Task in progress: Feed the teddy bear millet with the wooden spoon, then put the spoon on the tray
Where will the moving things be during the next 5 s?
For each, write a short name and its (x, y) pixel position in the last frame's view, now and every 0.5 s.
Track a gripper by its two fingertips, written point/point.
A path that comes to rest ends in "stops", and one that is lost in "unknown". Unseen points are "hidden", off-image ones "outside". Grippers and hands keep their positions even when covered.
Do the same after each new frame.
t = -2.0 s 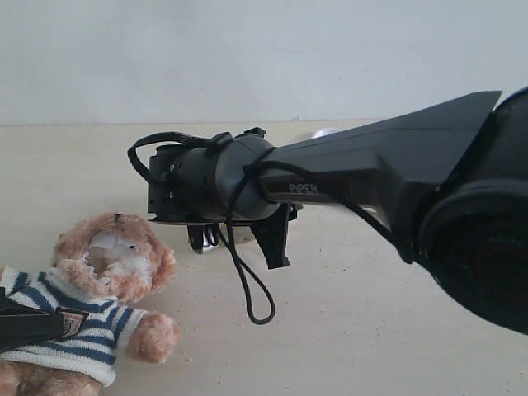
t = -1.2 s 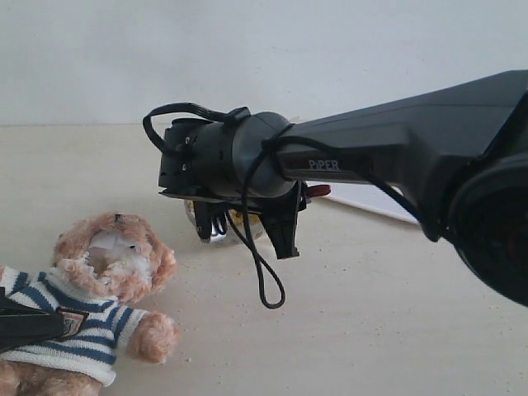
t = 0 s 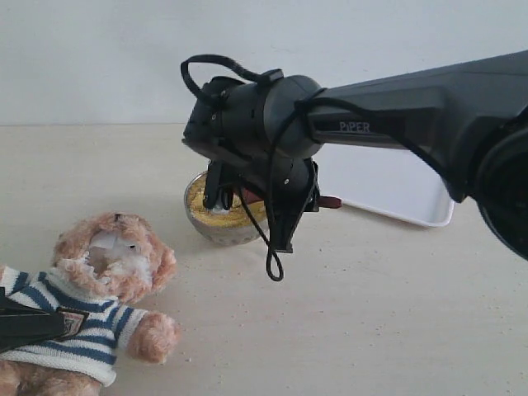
wooden spoon: (280, 198) (260, 171) (257, 174) (273, 186) (283, 191) (269, 180) (238, 209) (189, 259) (165, 267) (150, 263) (168, 276)
robot's right gripper: (312, 213)/(313, 201) (286, 196)/(291, 184) (283, 201)/(289, 190) (296, 199)/(302, 189) (310, 213)/(316, 202) (297, 203)/(305, 194) (274, 251)/(283, 239) (221, 306)/(232, 290) (213, 327)/(223, 311) (170, 300)/(181, 285) (207, 309)/(215, 293)

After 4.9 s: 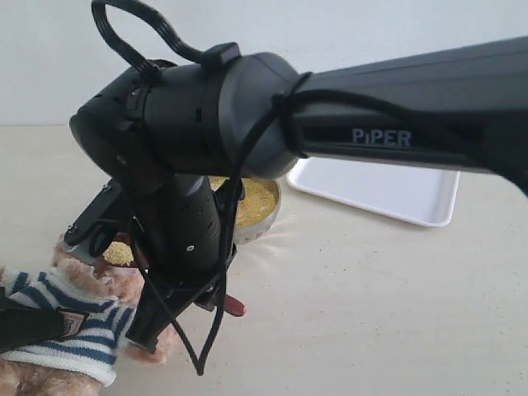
wooden spoon: (168, 277) (165, 269) (157, 255) (150, 249) (150, 253) (157, 252) (165, 252) (166, 242) (168, 232) (169, 223) (145, 225)
robot's right gripper: (204, 310)/(212, 294) (209, 294)/(213, 278) (209, 266)/(210, 250) (184, 258)/(184, 242) (207, 267)/(208, 251) (210, 262)/(213, 246) (221, 273)/(224, 256) (222, 266)/(224, 249) (223, 230)/(226, 213) (219, 247)/(222, 230) (200, 248)/(200, 232)

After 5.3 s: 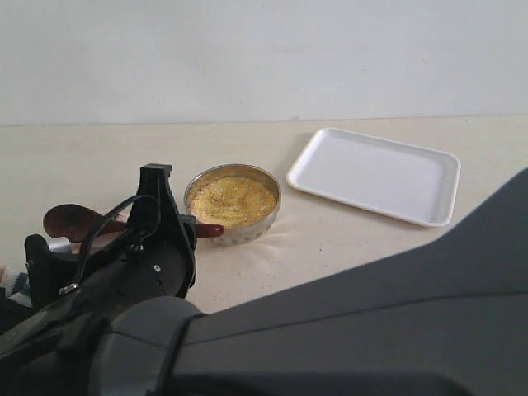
wooden spoon: (130, 226) (142, 245) (235, 243) (266, 203) hidden hidden hidden hidden hidden hidden hidden
robot's right gripper: (191, 239)/(192, 223) (201, 258)/(202, 241) (268, 283)/(278, 268) (303, 224)/(307, 209) (306, 151)/(304, 136) (331, 115)/(329, 101) (333, 149)/(331, 136) (318, 178)/(314, 166) (318, 181)/(313, 169) (304, 196)/(298, 185) (308, 205)/(303, 194)

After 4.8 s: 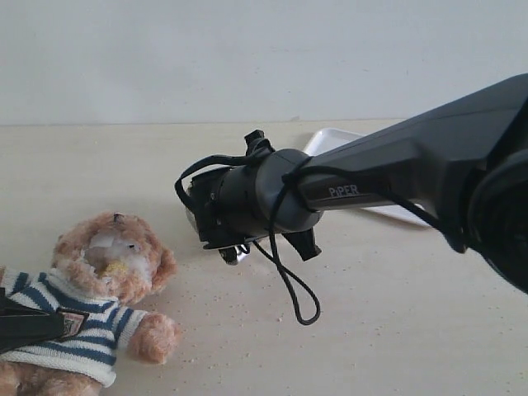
wooden spoon: hidden hidden hidden (279, 203) (276, 201) (271, 199) (267, 197) (270, 199) (257, 177) (190, 205) (160, 263)
robot's right gripper: (306, 201)/(300, 190) (309, 205)/(303, 194) (297, 192)/(292, 181) (312, 203)/(307, 192) (330, 211)/(329, 199) (306, 204)/(306, 191) (300, 215)/(302, 202) (301, 218)/(303, 206) (283, 203)/(288, 191) (223, 238)/(229, 224) (209, 307)/(215, 291)

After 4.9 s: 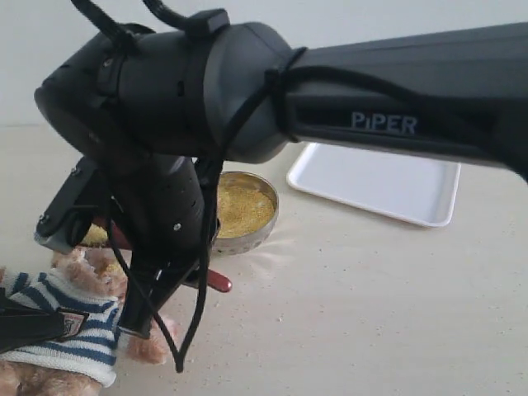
wooden spoon: (152, 257) (193, 287) (191, 282) (174, 274) (159, 263) (153, 254) hidden hidden hidden hidden (135, 232)
robot's right gripper: (192, 288)/(199, 272) (232, 317)/(238, 301) (233, 307)/(237, 290) (209, 279)/(213, 263) (208, 282)/(211, 267) (189, 263)/(189, 247) (188, 261)/(190, 245) (189, 259)/(191, 243) (221, 254)/(222, 239) (198, 252)/(196, 237) (197, 247)/(195, 232)

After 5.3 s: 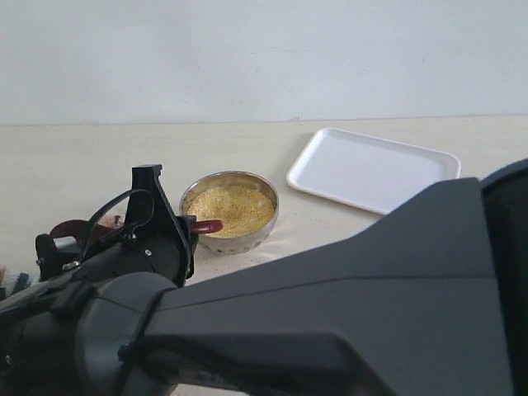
wooden spoon: (134, 231) (126, 206) (156, 207) (266, 208) (365, 168) (381, 158) (381, 156) (380, 154) (381, 165) stops
robot's right gripper: (192, 236)/(191, 221) (189, 221)/(188, 206) (206, 257)/(211, 241) (299, 242)/(309, 230) (398, 203)/(410, 195) (385, 168)/(396, 163) (377, 160)/(387, 157) (388, 183)/(398, 179) (391, 188)/(400, 184) (373, 170)/(403, 159) (409, 136)/(410, 136)

